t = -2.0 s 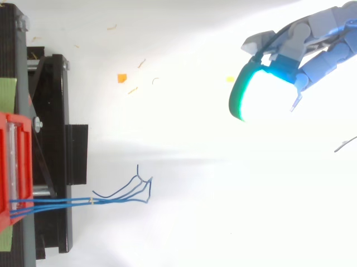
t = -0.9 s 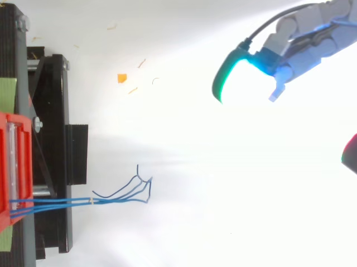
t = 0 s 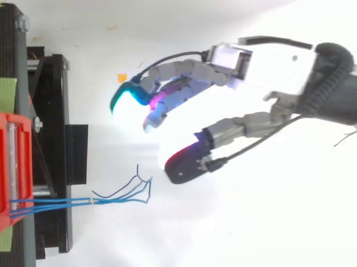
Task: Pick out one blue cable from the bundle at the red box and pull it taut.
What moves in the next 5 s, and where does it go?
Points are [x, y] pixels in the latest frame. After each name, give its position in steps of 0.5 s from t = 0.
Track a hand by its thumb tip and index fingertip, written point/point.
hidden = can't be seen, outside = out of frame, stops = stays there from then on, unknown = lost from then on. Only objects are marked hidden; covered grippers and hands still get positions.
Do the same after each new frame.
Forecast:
blue cable: [99, 201] [99, 201] [99, 201] [100, 203] [101, 206] [101, 213] [100, 216] [101, 199] [103, 168] stops
blue cable: [100, 199] [100, 199] [100, 199] [101, 201] [102, 203] [102, 211] [102, 213] [102, 195] [104, 162] stops
blue cable: [100, 202] [100, 202] [100, 202] [101, 204] [102, 207] [102, 215] [102, 217] [102, 199] [104, 166] stops
robot hand: [162, 166]/[118, 121] [127, 204]/[88, 160] [118, 238]/[80, 200] [111, 245]/[79, 213] [106, 244]/[81, 220] [102, 245]/[83, 231] [104, 243]/[86, 235] [105, 224]/[91, 218] [104, 193]/[94, 188] [102, 180]/[96, 182] [102, 179]/[98, 181]

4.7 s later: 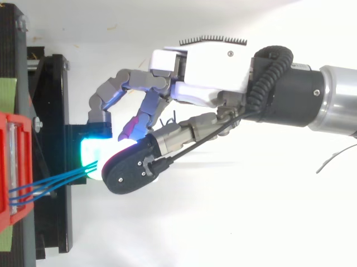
blue cable: [102, 167] [102, 168] [102, 170] [103, 171] stops
blue cable: [104, 160] [104, 162] [105, 164] [105, 165] [105, 166] [105, 168] stops
blue cable: [104, 164] [104, 165] [105, 167] [105, 168] [105, 170] [105, 172] stops
robot hand: [100, 174]/[96, 180] [102, 182]/[99, 181] [104, 190]/[102, 182] [108, 197]/[103, 184] [109, 199]/[102, 185] [100, 186]/[97, 185] [104, 190]/[100, 186] [104, 185]/[102, 187] [104, 183]/[101, 188] [110, 199]/[103, 188] [110, 200]/[106, 188]

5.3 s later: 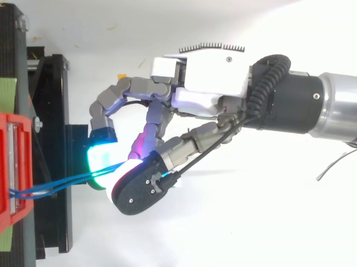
robot hand: [109, 199]/[106, 188] [108, 196]/[107, 187] [110, 201]/[107, 187] [110, 203]/[104, 189] [106, 192]/[105, 188] [109, 198]/[105, 189] [111, 203]/[106, 191] [112, 205]/[106, 191] [111, 200]/[106, 189] [109, 196]/[106, 188] [108, 193]/[105, 188]

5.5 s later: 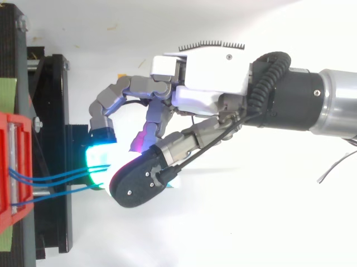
blue cable: [103, 183] [103, 196] [100, 215] [98, 228] [102, 214] [100, 218] stops
blue cable: [106, 165] [106, 164] [106, 165] [106, 167] [105, 167] [105, 168] [105, 172] [105, 176] stops
blue cable: [106, 169] [106, 168] [106, 168] [106, 170] [105, 170] [105, 171] [105, 175] [105, 179] [104, 182] stops
robot hand: [107, 190]/[104, 188] [115, 203]/[105, 187] [119, 209]/[101, 187] [114, 198]/[95, 188] [103, 178]/[95, 186] [102, 175]/[94, 185] [105, 180]/[96, 186] [109, 184]/[97, 187] [113, 200]/[99, 188] [110, 200]/[100, 189] [109, 197]/[100, 189]

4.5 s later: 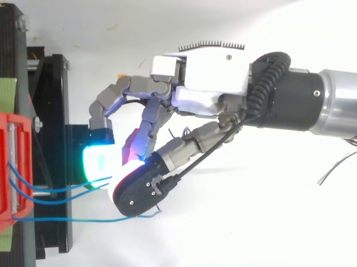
blue cable: [104, 179] [104, 177] [104, 175] [104, 174] [104, 173] [105, 171] [106, 169] [106, 169] [106, 167] stops
blue cable: [103, 185] [103, 185] [103, 183] [103, 182] [103, 182] [104, 180] stops
robot hand: [110, 200]/[100, 189] [109, 197]/[100, 189] [106, 192]/[99, 188] [104, 189]/[98, 187] [103, 188]/[99, 187] [103, 186]/[100, 185] [102, 186]/[101, 184] [102, 187]/[100, 184] [101, 184]/[100, 184] [101, 181]/[100, 184] [101, 184]/[100, 184]

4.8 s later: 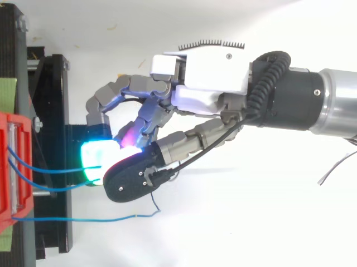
blue cable: [105, 166] [105, 164] [105, 169] [105, 174] [105, 173] [105, 173] [105, 175] stops
blue cable: [104, 178] [104, 176] [104, 182] [104, 187] [104, 191] [105, 193] [105, 194] [104, 192] [104, 184] [104, 180] [104, 178]
robot hand: [102, 185]/[100, 184] [101, 182]/[100, 183] [105, 188]/[101, 182] [108, 193]/[102, 182] [105, 191]/[101, 182] [103, 188]/[102, 182] [103, 187]/[102, 182] [100, 184]/[103, 183] [93, 163]/[106, 184] [91, 147]/[106, 184] [94, 155]/[102, 185]

